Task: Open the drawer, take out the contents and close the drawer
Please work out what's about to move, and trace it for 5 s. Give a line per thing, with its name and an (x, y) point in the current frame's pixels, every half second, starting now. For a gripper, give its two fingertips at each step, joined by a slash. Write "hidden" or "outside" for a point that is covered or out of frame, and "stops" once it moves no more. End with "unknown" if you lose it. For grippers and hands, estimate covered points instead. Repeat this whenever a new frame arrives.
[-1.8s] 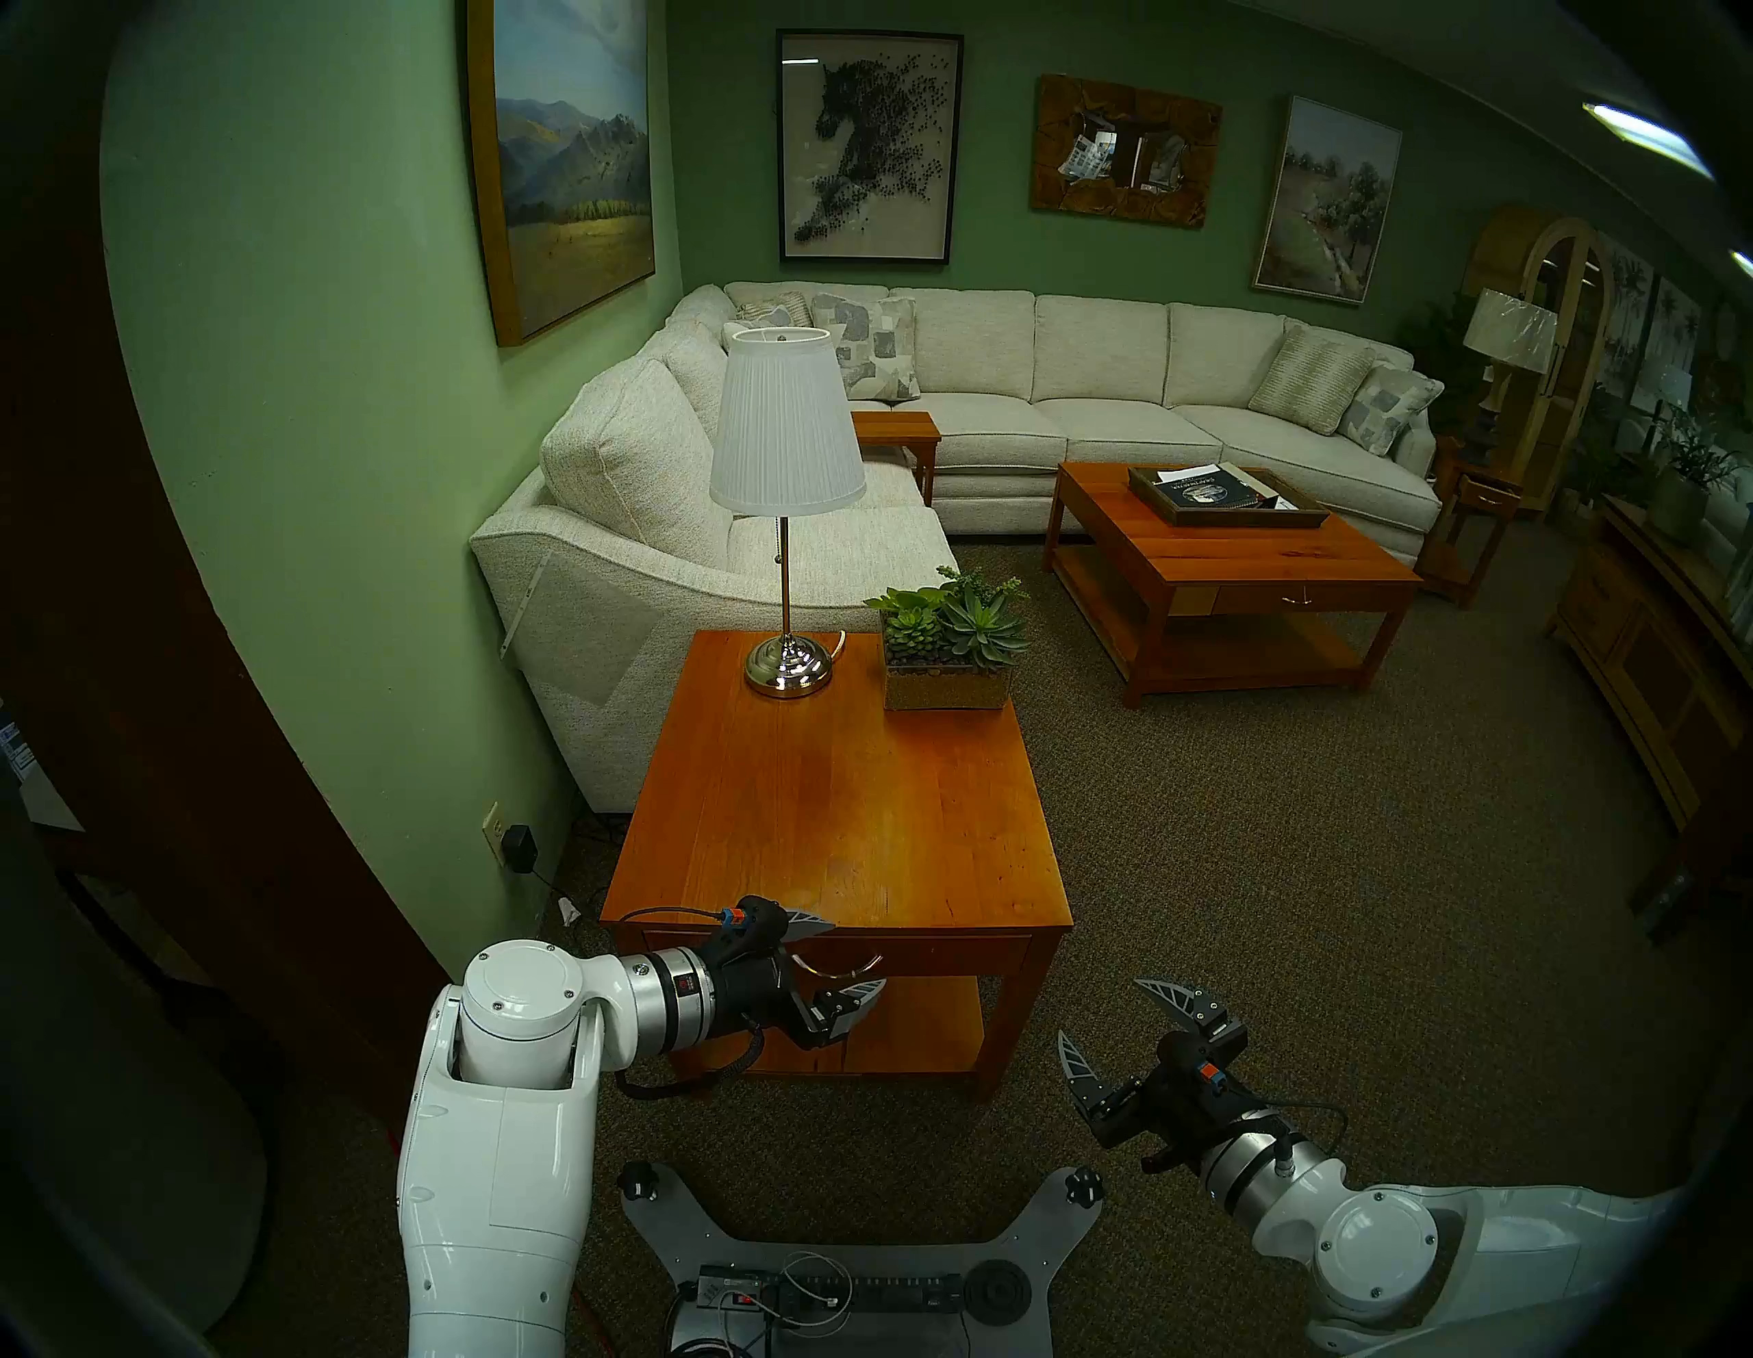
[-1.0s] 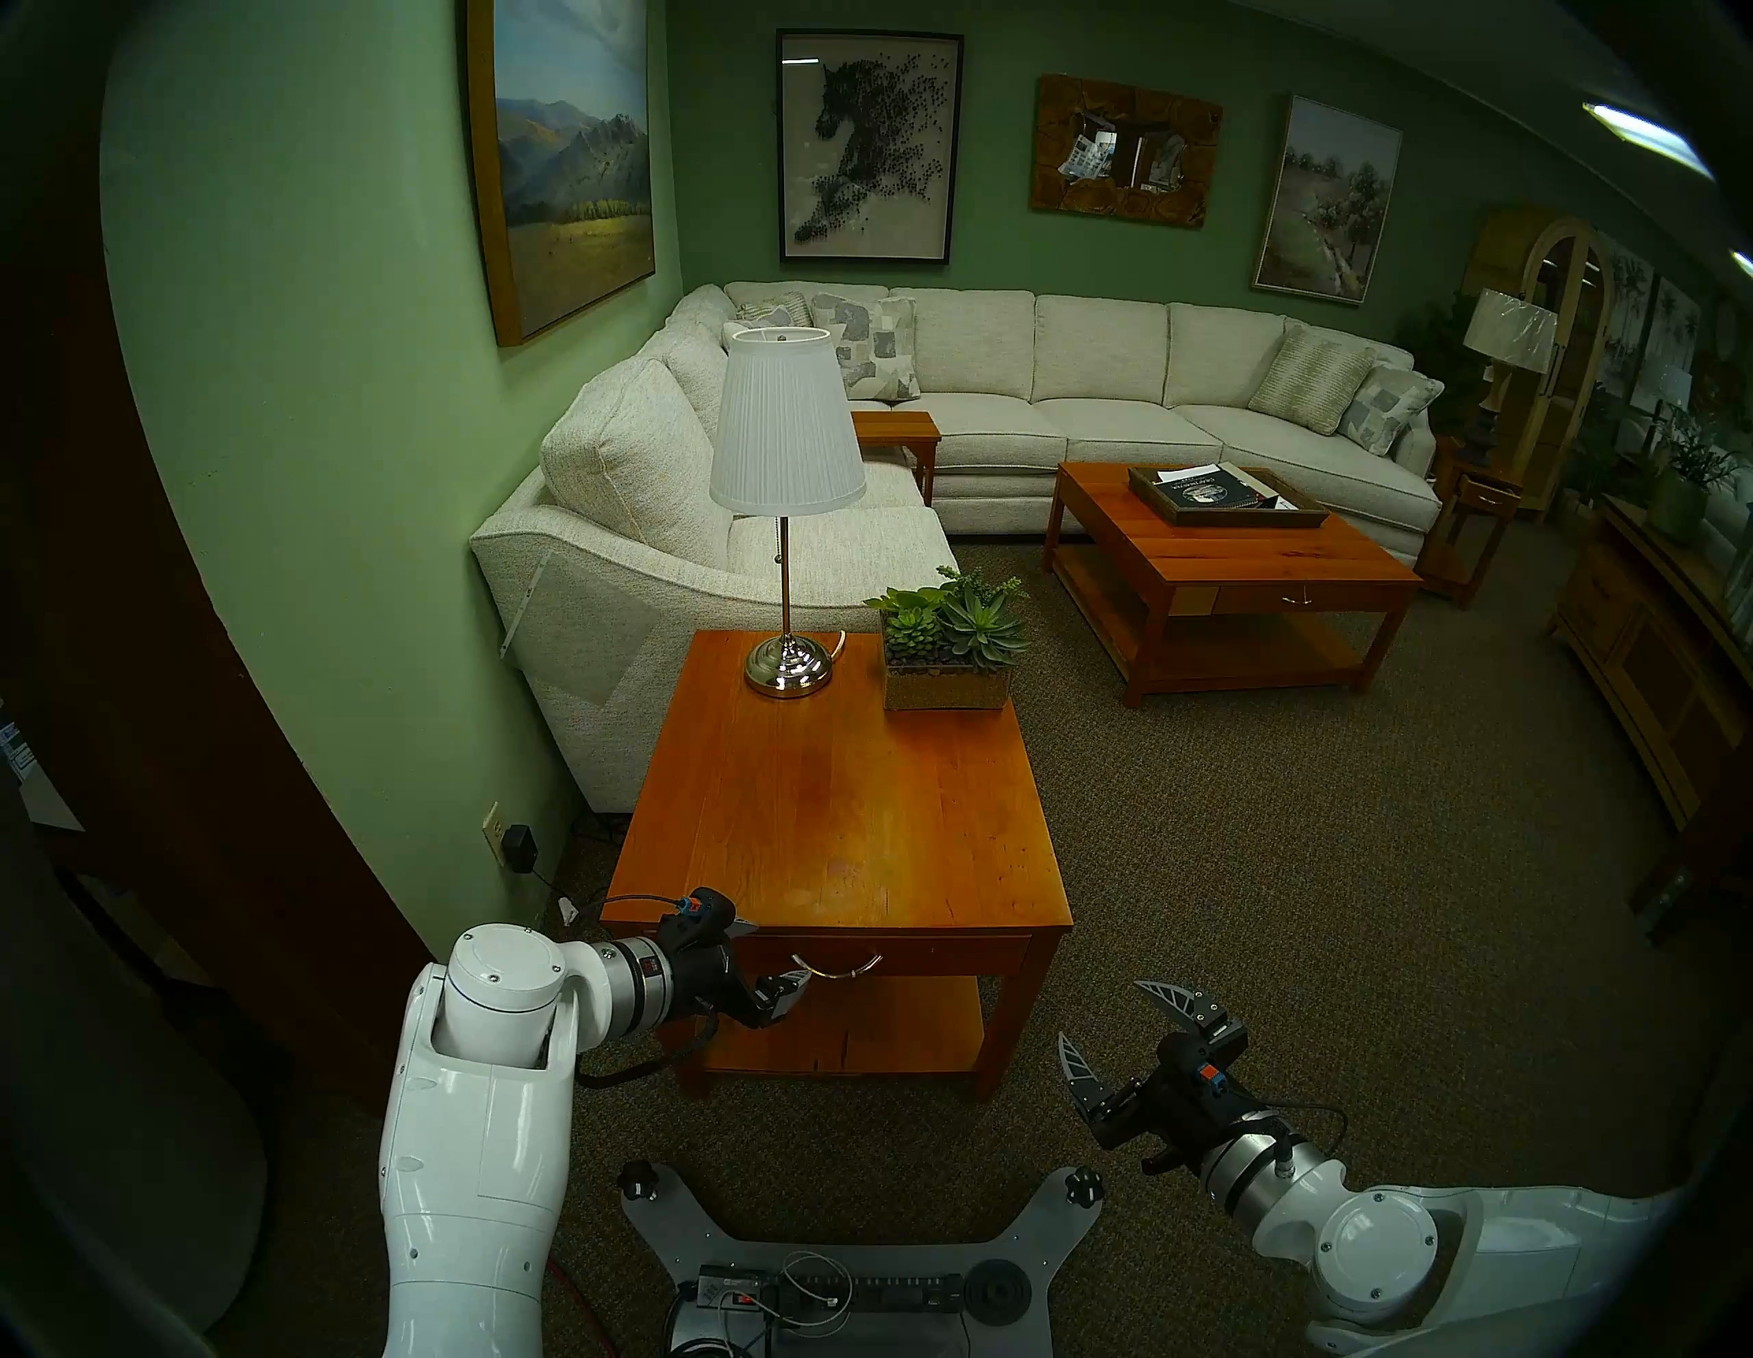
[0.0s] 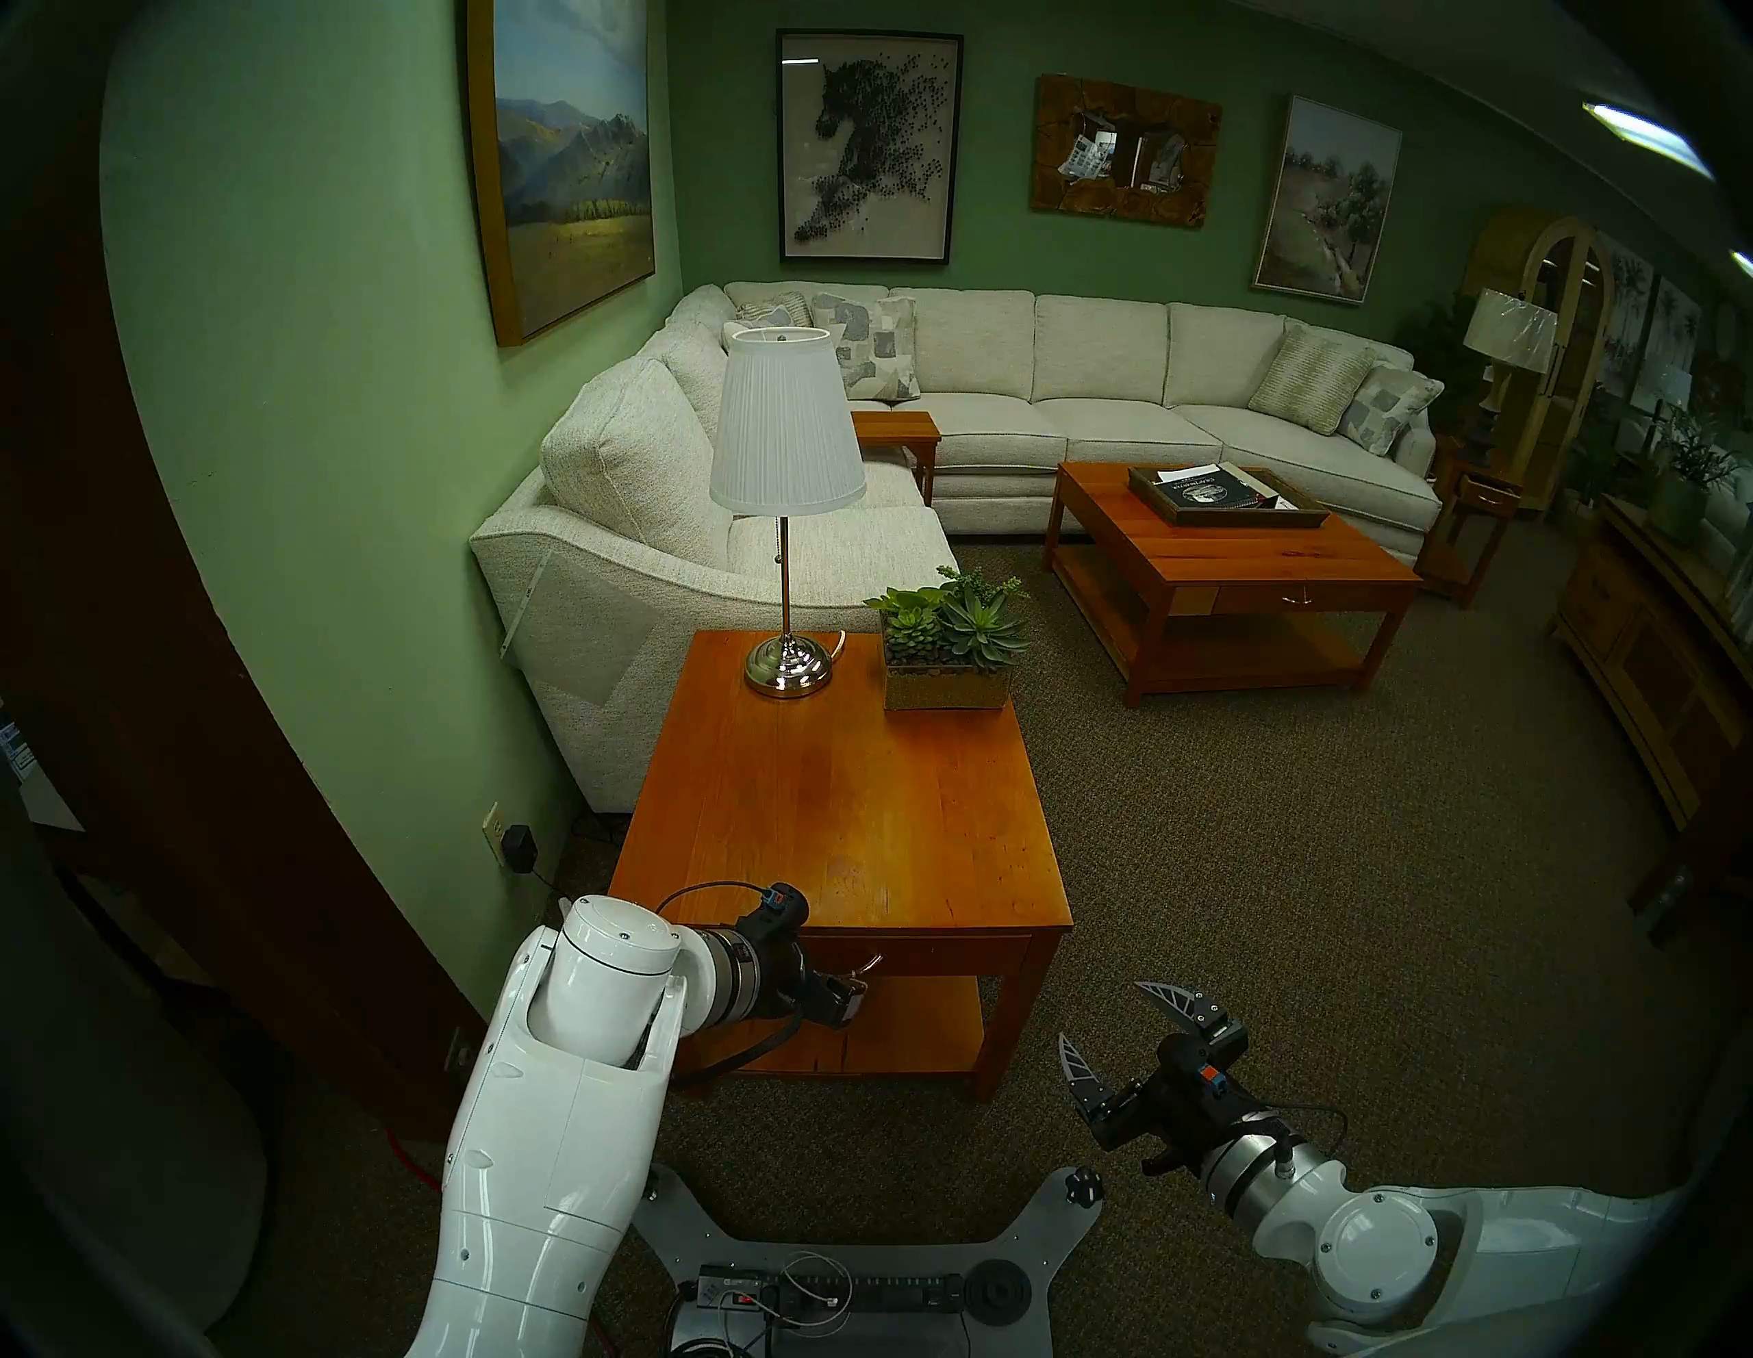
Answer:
robot's left gripper: (782, 939)/(841, 977) (782, 981)/(831, 1037) (806, 997)/(842, 1066) (812, 995)/(843, 1063) (825, 972)/(856, 1035) (835, 949)/(864, 1013) (837, 954)/(865, 1021) (832, 969)/(860, 1034) (830, 974)/(858, 1038) (841, 949)/(870, 1012) (840, 954)/(867, 1016)

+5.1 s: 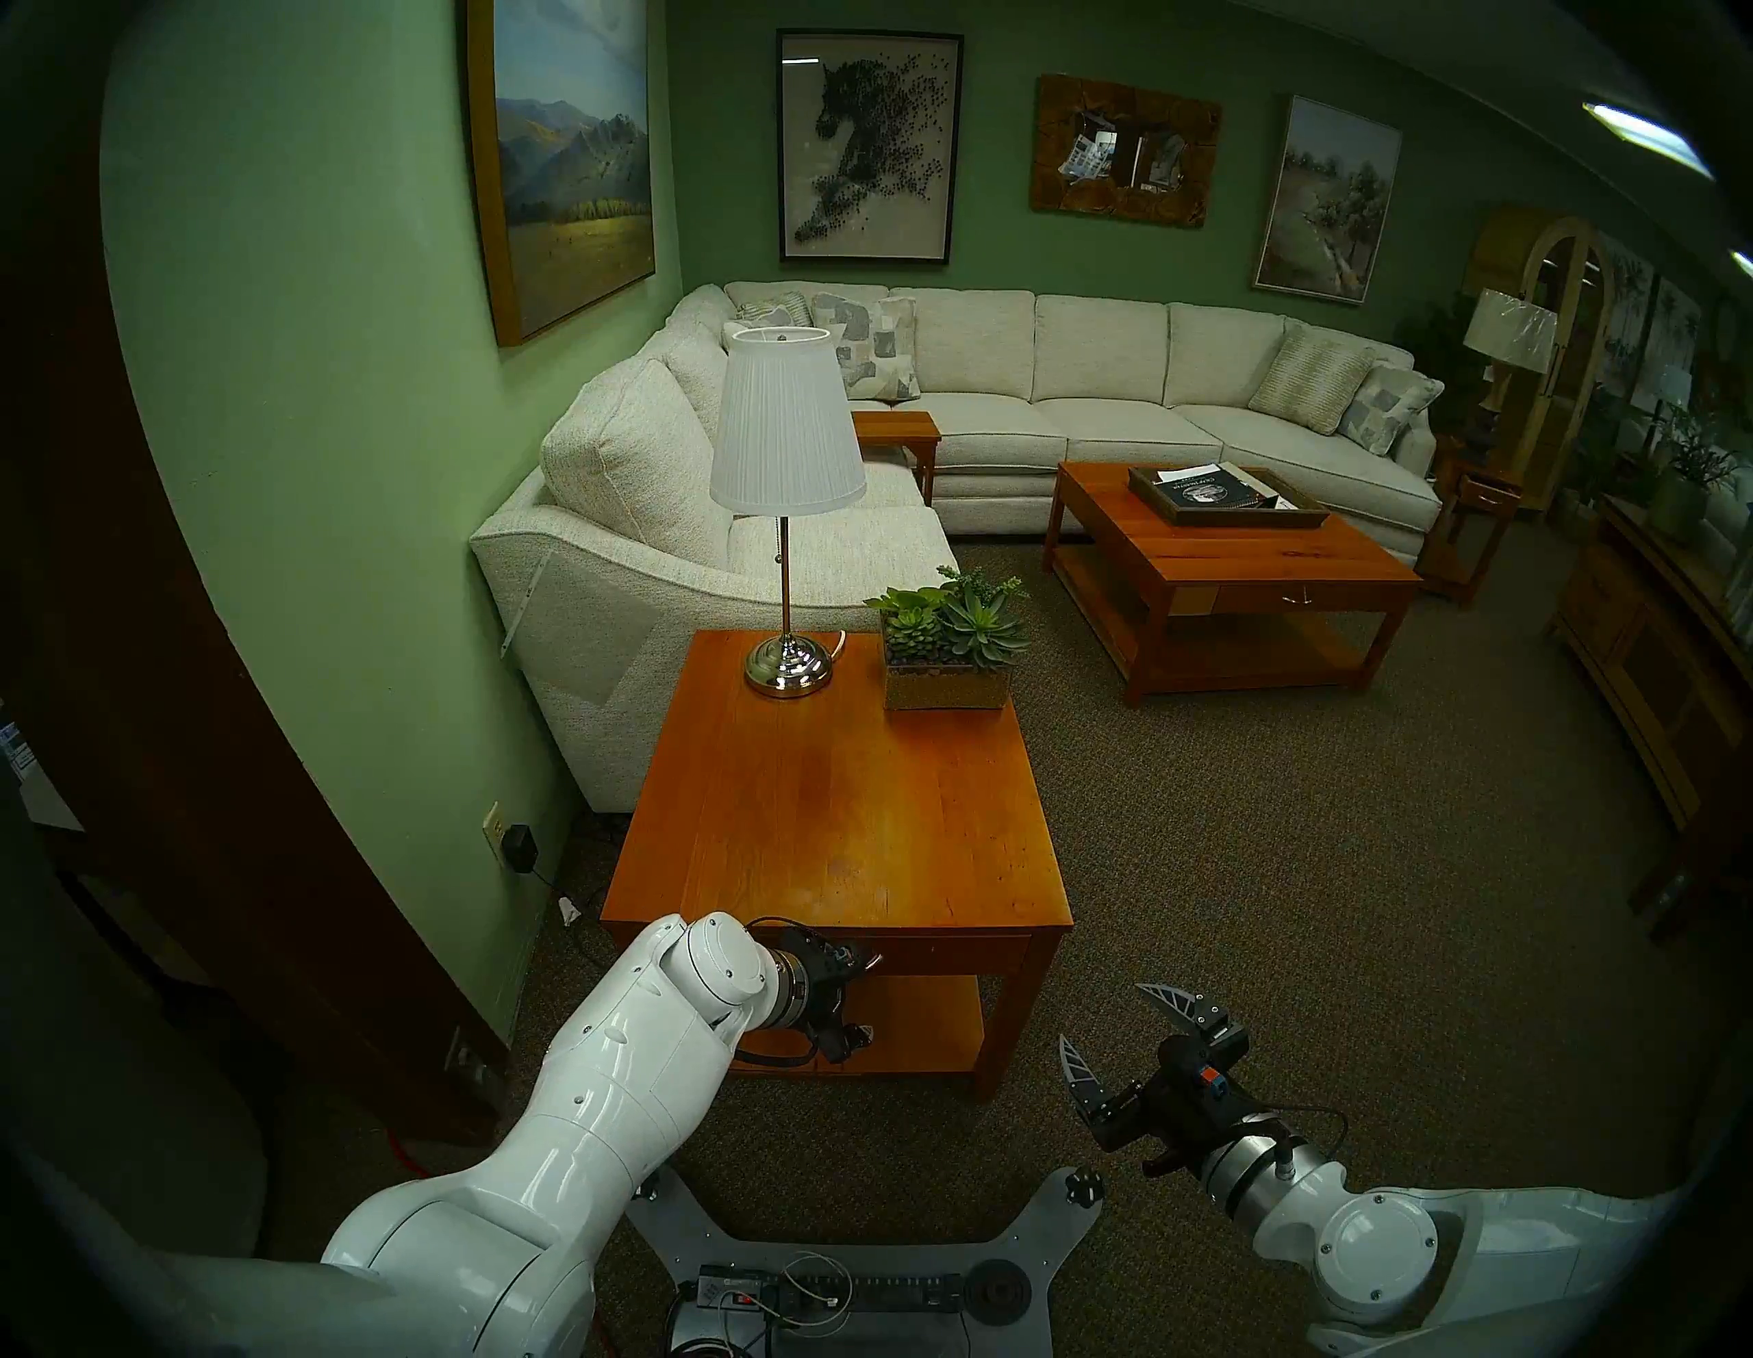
wooden drawer with metal handle: (835, 950) (835, 950) (835, 973) (835, 997) (835, 1006) stops
robot's left gripper: (836, 961)/(862, 1023) (829, 966)/(852, 1028) (831, 1005)/(845, 1076) (827, 1070)/(832, 1147) (821, 1091)/(822, 1174) (847, 1042)/(855, 1125) (853, 969)/(872, 1044) (805, 940)/(846, 988) (785, 938)/(831, 978) (770, 949)/(816, 992) (760, 989)/(804, 1036)

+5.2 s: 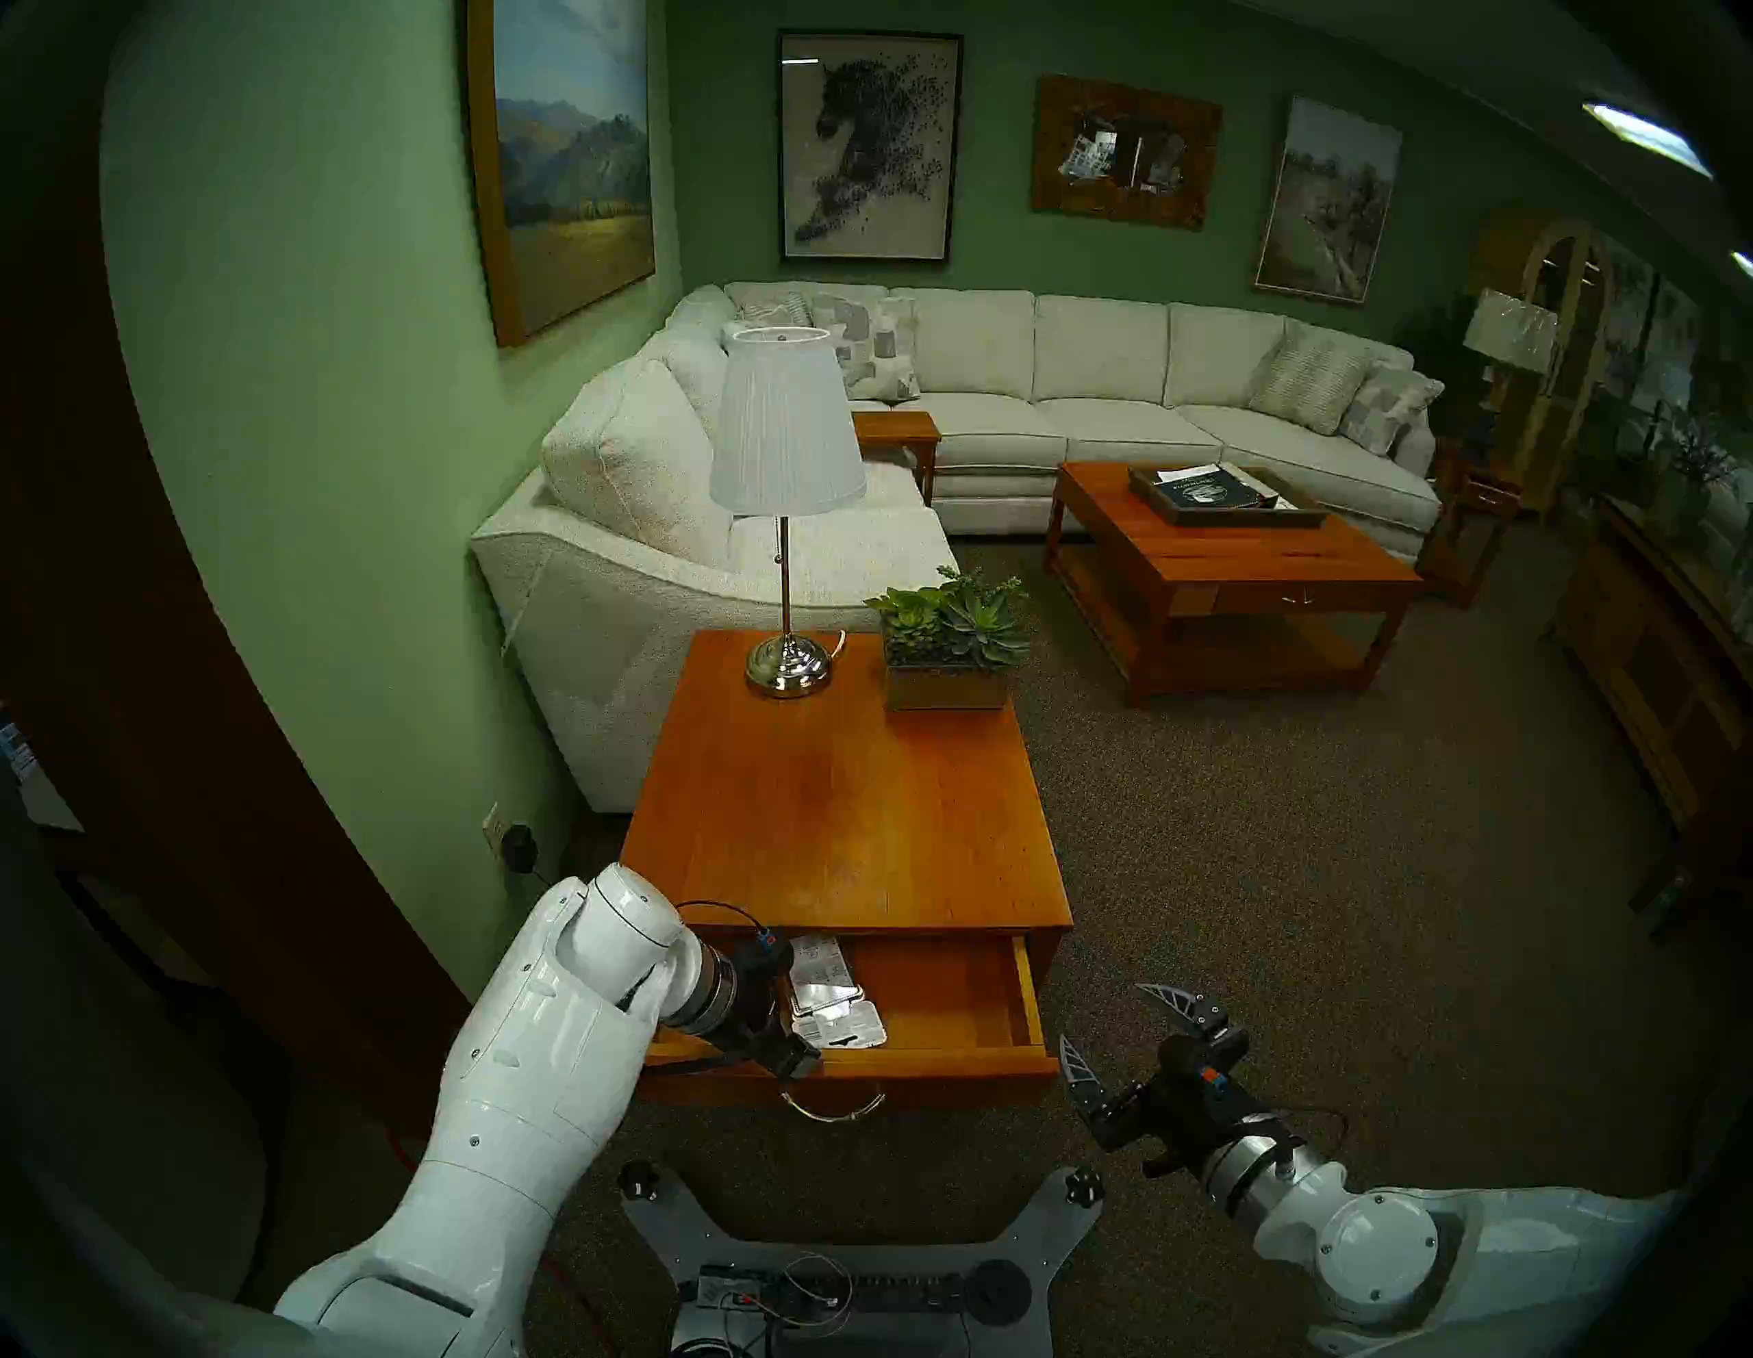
robot's left gripper: (760, 995)/(802, 1044) (756, 1018)/(798, 1071) (752, 1019)/(800, 1063) (752, 1006)/(807, 1032) (758, 1005)/(815, 1035) (766, 1043)/(820, 1080) (772, 1023)/(826, 1052) (770, 1018)/(827, 1042) (769, 1007)/(828, 1026) (764, 1006)/(825, 1025) (772, 1032)/(833, 1048)

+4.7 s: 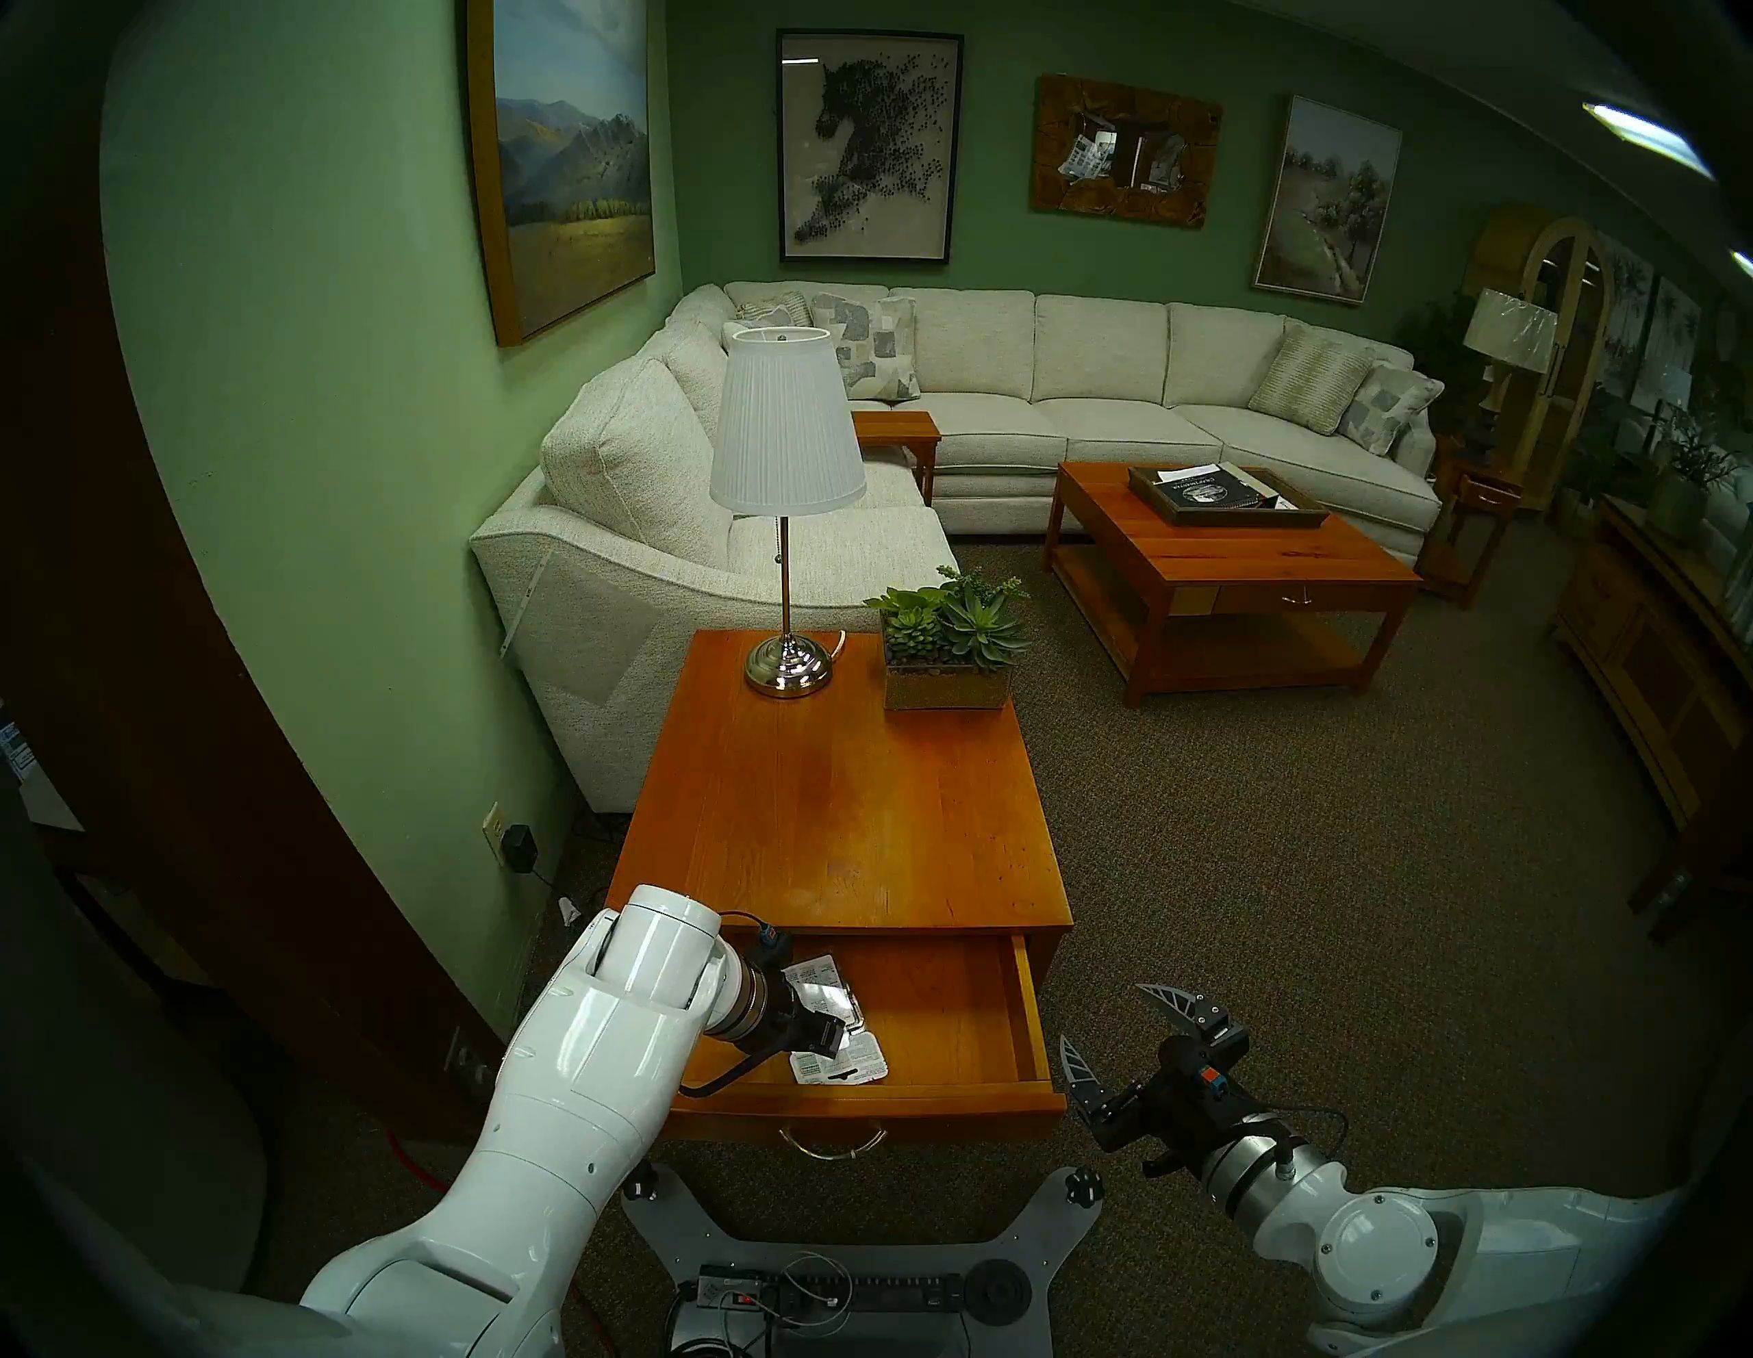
white plastic blister package: (830, 1021) (846, 1017) (862, 1013) (873, 1010) (887, 1007) (906, 995) (904, 961) (892, 899) (879, 838) (871, 836) (864, 834)
robot's left gripper: (764, 1009)/(825, 1028) (777, 1034)/(837, 1047) (815, 1026)/(820, 1027) (841, 1010)/(843, 1011) (838, 984)/(840, 985) (868, 986)/(869, 987) (860, 927)/(861, 928) (850, 870)/(852, 870) (833, 825)/(835, 825) (811, 791)/(853, 800) (834, 790)/(885, 823)

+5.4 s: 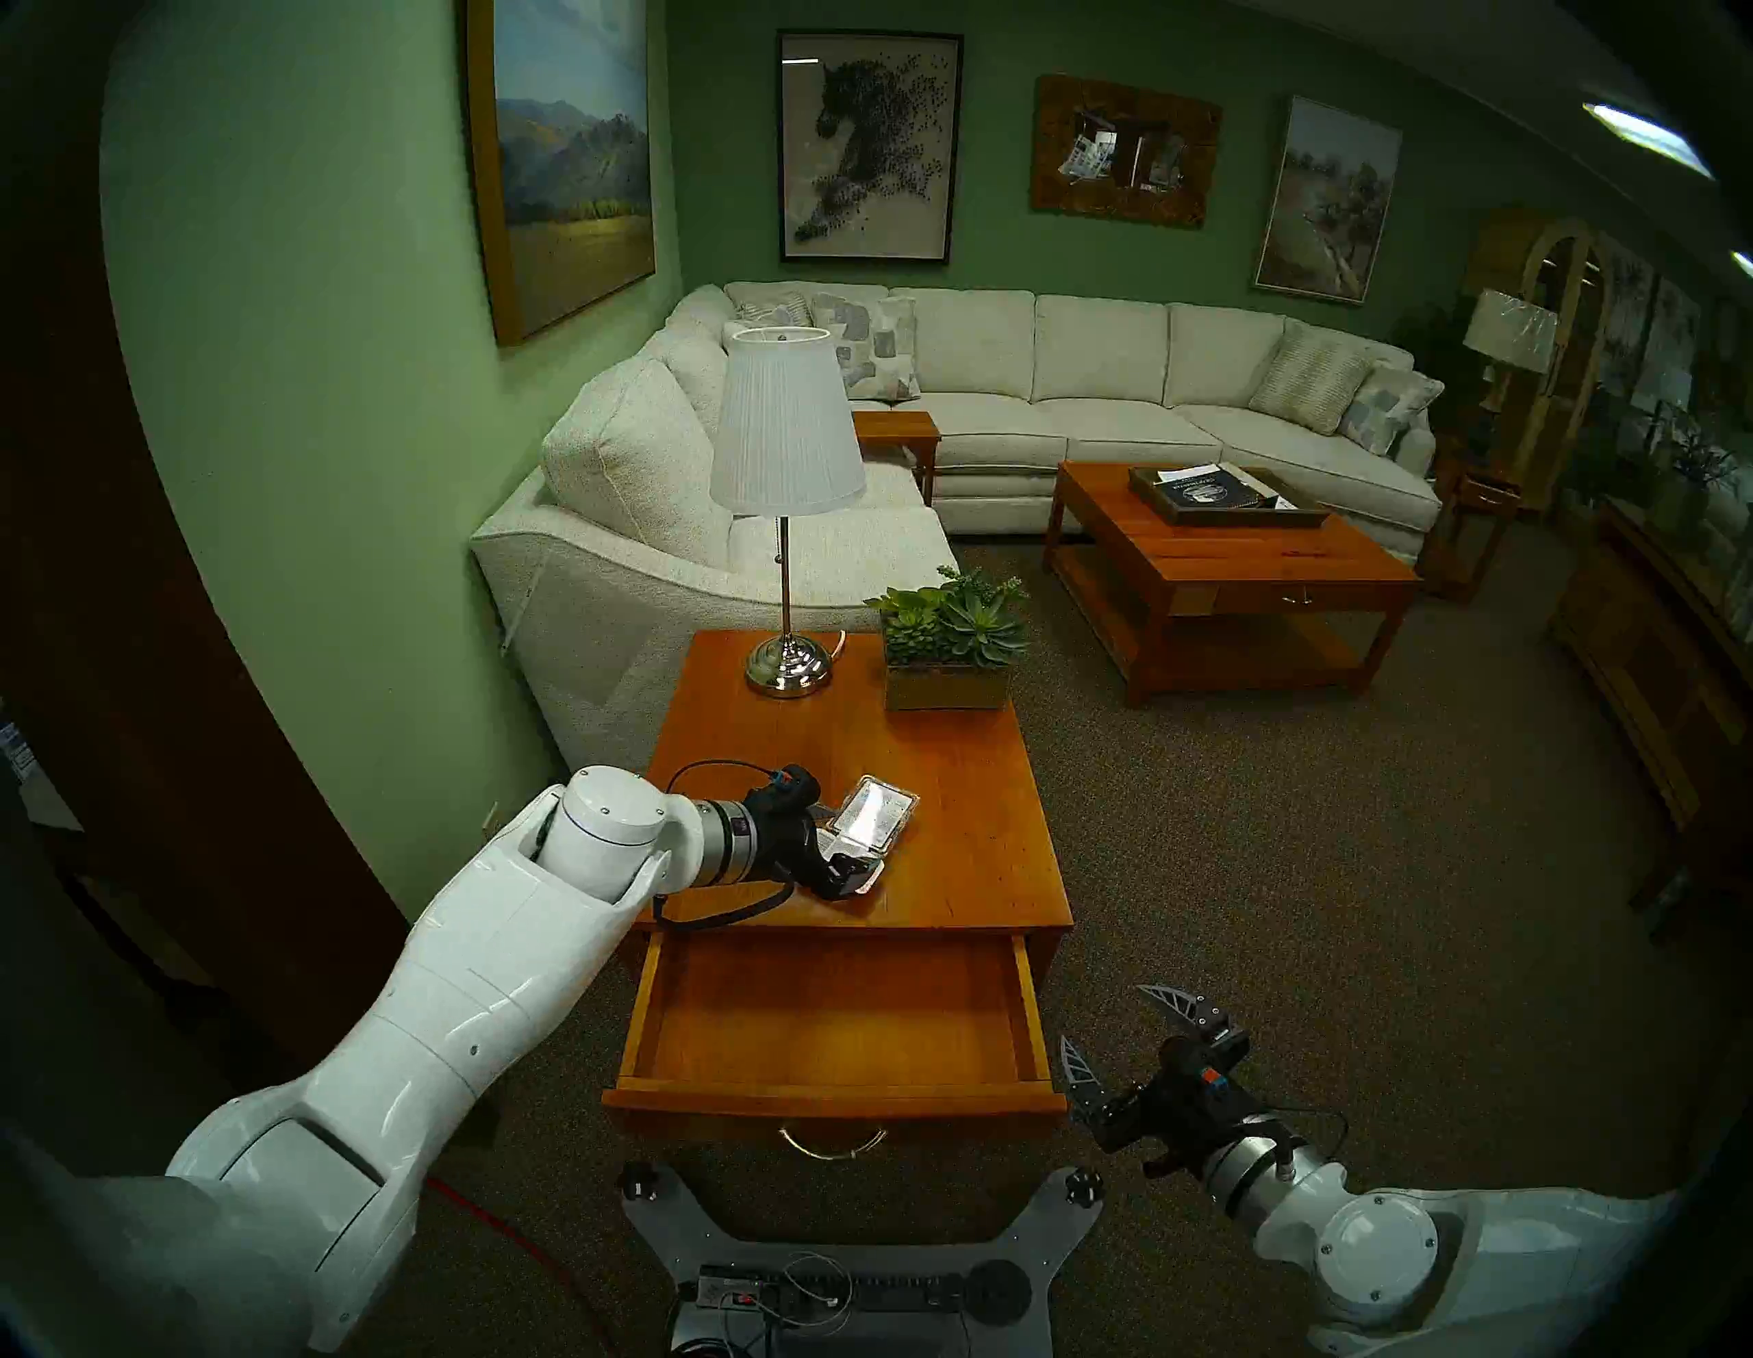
robot's left gripper: (822, 812)/(866, 858) (744, 828)/(780, 883) (669, 880)/(696, 946) (636, 908)/(677, 967) (644, 925)/(691, 980) stops
robot's right gripper: (1165, 1020)/(1094, 1071) (1166, 1021)/(1094, 1071) (1165, 1021)/(1094, 1071) (1165, 1021)/(1094, 1071) (1165, 1020)/(1093, 1071) (1164, 1019)/(1092, 1070) (1140, 1112)/(1070, 1174) (1137, 1231)/(1068, 1300) (1093, 1243)/(1029, 1304) (1051, 1223)/(989, 1274) (1008, 1167)/(947, 1214)

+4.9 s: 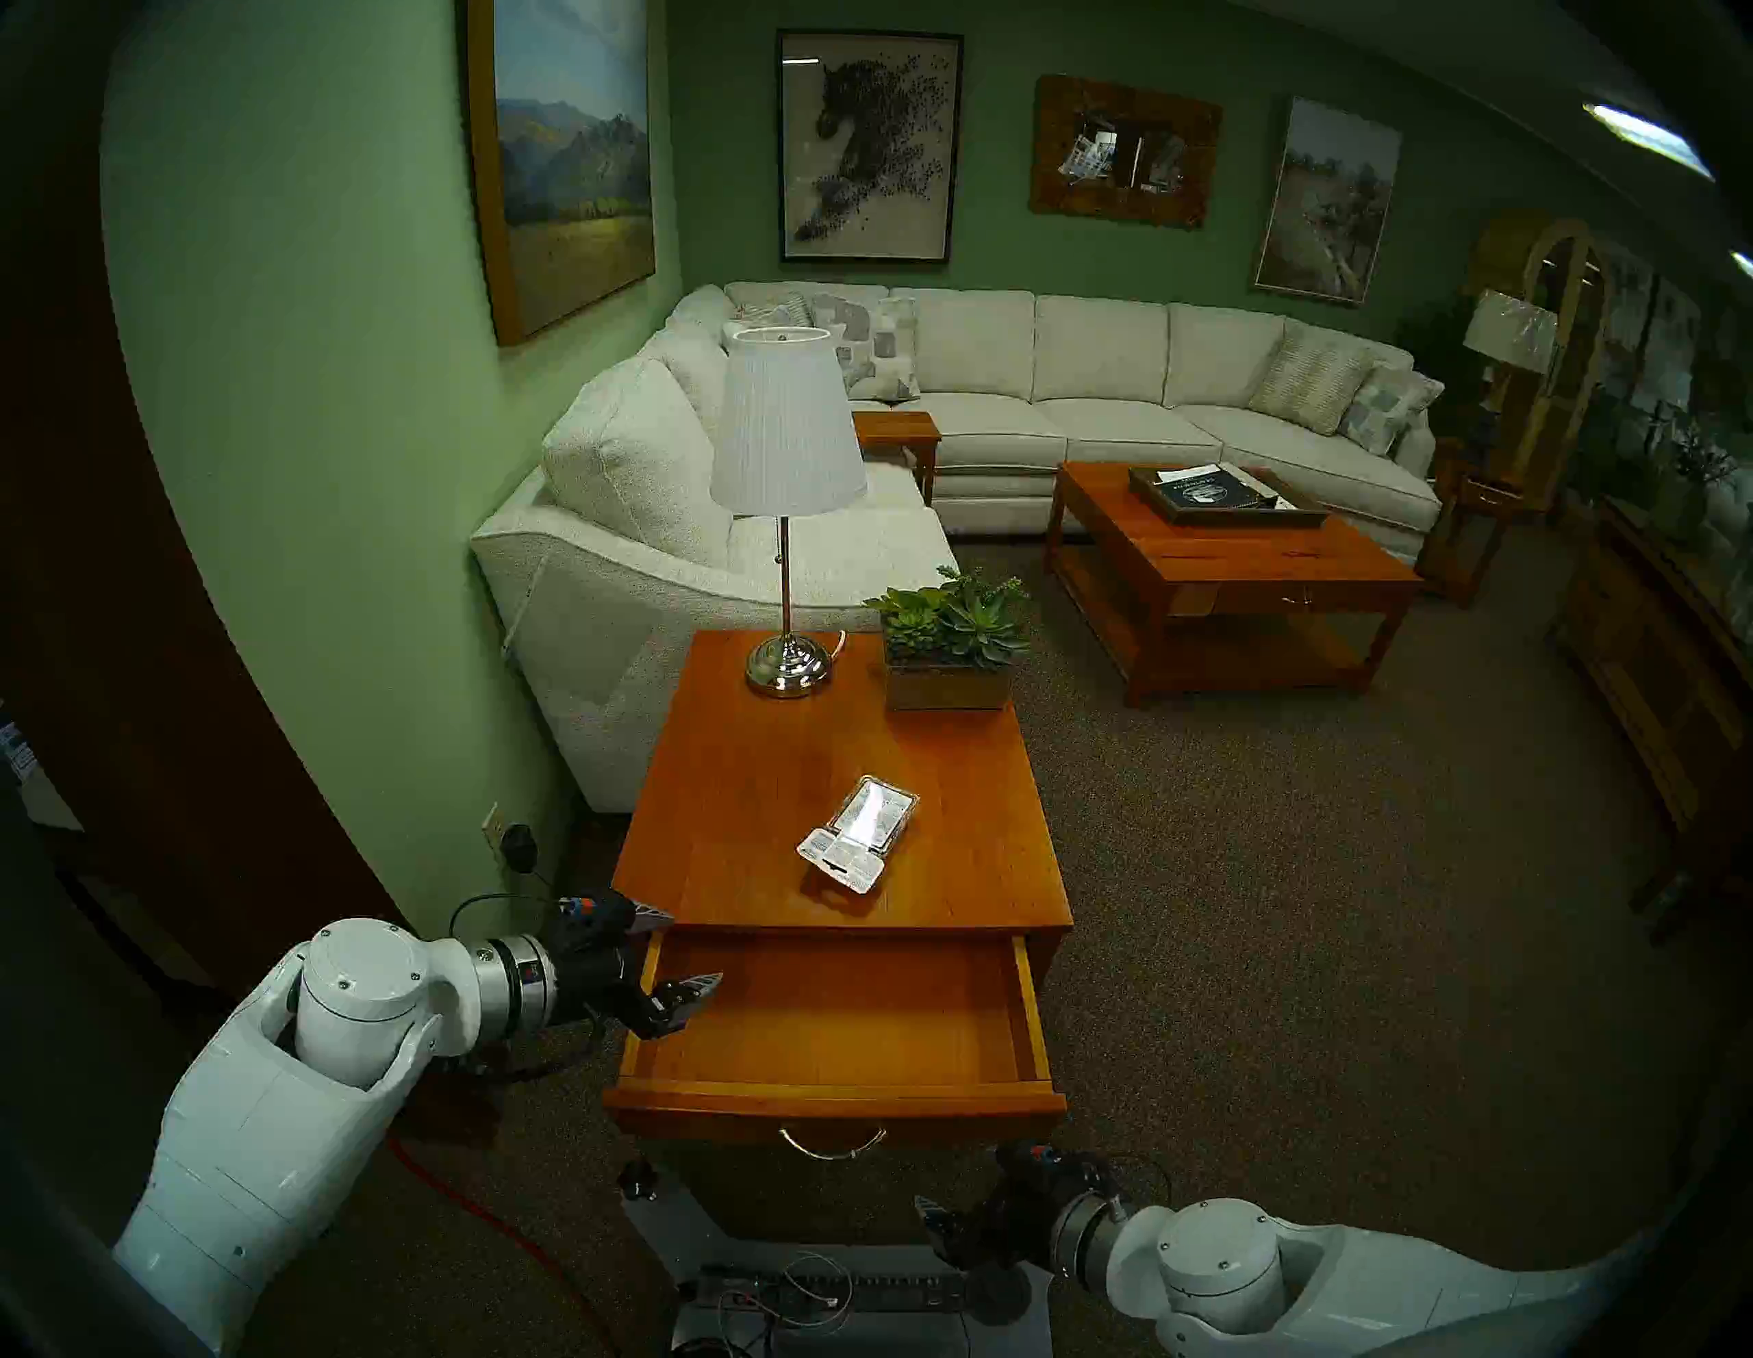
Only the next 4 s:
wooden drawer with metal handle: (835, 1029) (835, 1022) (835, 1008) (835, 994) (835, 974) (835, 959) stops
robot's right gripper: (1015, 1180)/(953, 1228) (1002, 1152)/(942, 1199) (1001, 1102)/(940, 1150) (1005, 1065)/(944, 1111) (1001, 1024)/(940, 1064) (976, 979)/(917, 1017) (966, 959)/(909, 999) (968, 1047)/(910, 1096) (972, 1108)/(911, 1165)

